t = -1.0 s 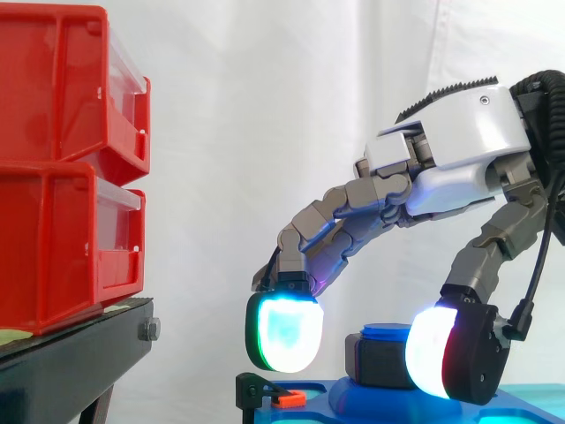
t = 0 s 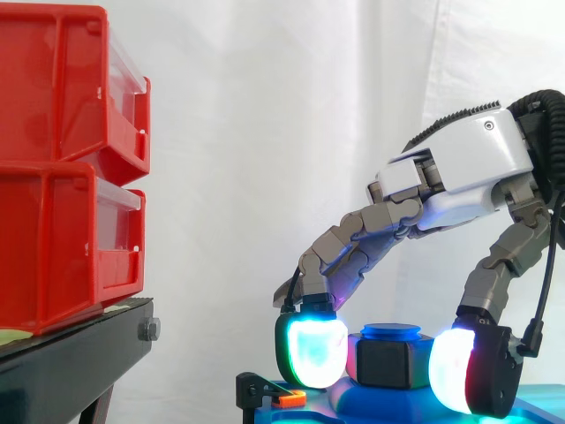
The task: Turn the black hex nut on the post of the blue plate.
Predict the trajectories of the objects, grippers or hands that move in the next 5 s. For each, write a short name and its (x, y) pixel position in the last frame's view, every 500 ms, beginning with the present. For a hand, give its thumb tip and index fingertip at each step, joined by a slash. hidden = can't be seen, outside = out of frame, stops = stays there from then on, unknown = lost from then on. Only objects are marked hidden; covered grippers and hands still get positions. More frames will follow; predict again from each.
five-fingered robot hand: (453, 397)/(318, 375) (454, 397)/(319, 375) (452, 394)/(318, 374) (459, 336)/(323, 344) (537, 273)/(397, 304) (563, 210)/(462, 250) (563, 172)/(477, 214) (563, 161)/(487, 186) (563, 154)/(493, 171) (563, 147)/(499, 156) (563, 141)/(503, 144)

